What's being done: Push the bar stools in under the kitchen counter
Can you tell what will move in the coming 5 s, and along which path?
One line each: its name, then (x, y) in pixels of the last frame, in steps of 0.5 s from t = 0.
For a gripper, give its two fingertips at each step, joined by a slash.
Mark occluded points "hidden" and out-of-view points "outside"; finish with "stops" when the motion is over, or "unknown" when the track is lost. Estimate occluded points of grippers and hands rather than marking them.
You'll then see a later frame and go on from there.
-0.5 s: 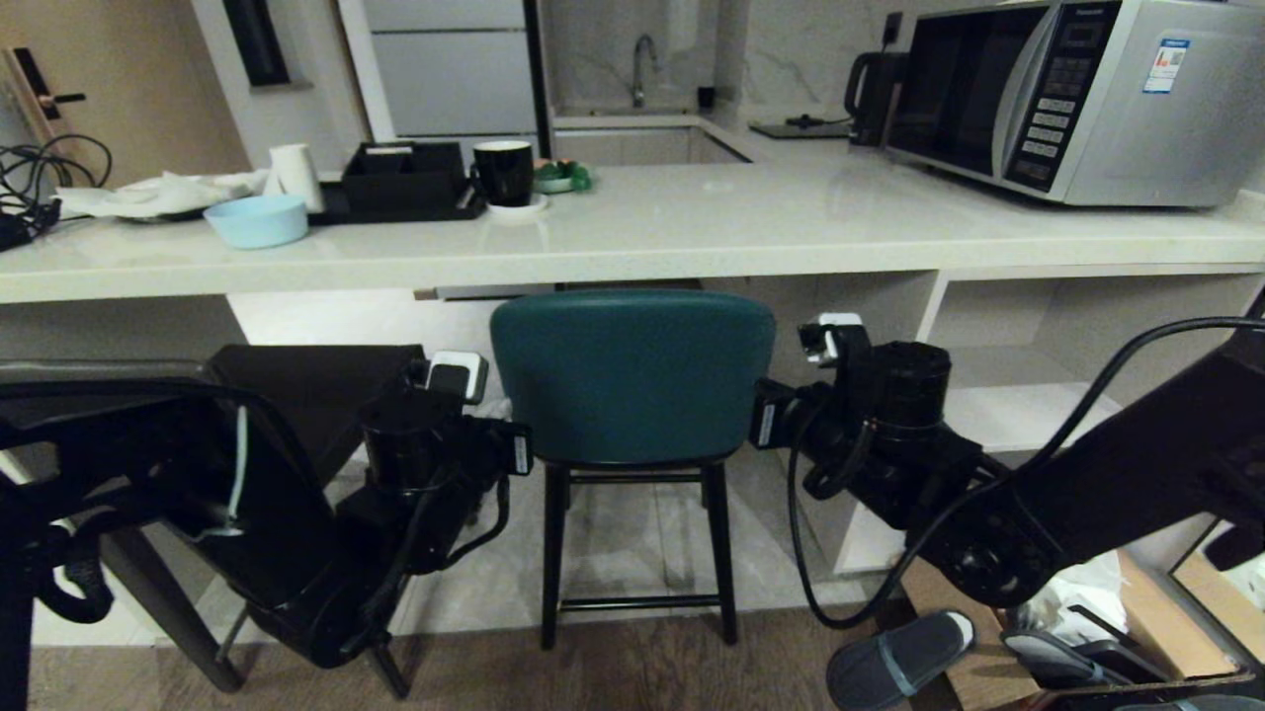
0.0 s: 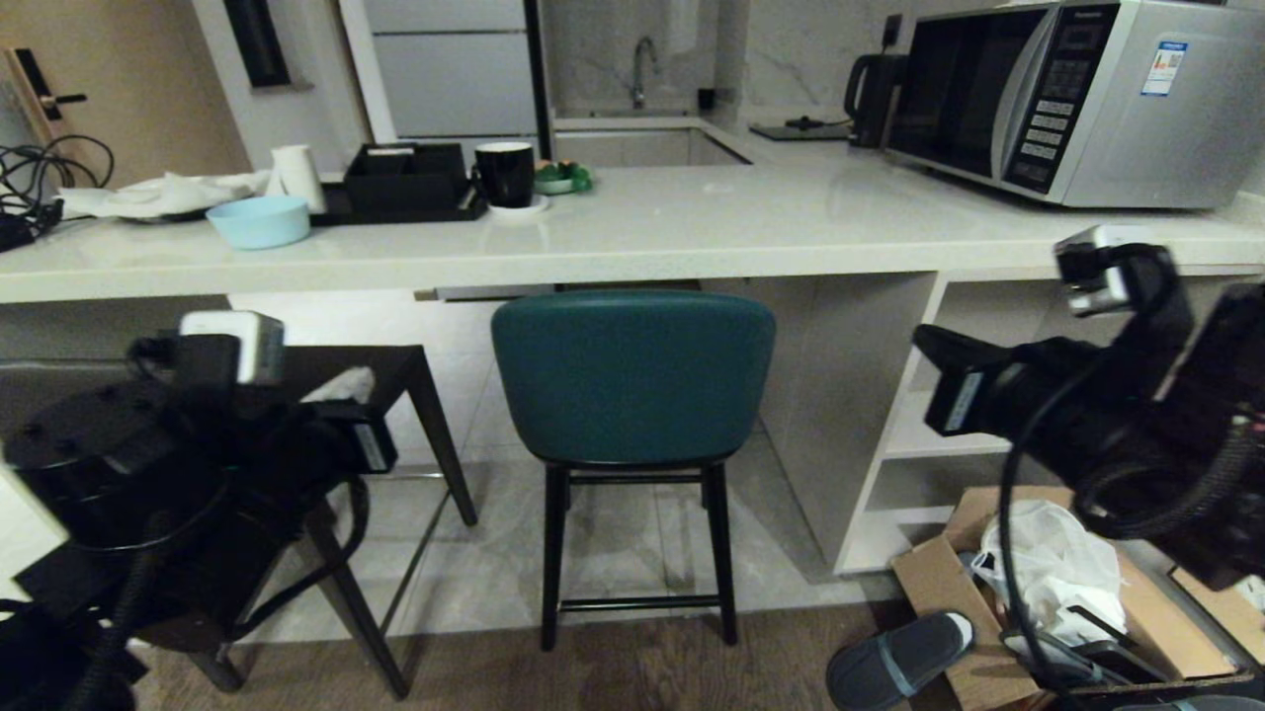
robot's left gripper: (362, 361)/(366, 361) outside outside outside outside outside outside outside outside outside outside
robot's right gripper: (925, 312)/(928, 312) outside outside outside outside outside outside outside outside outside outside

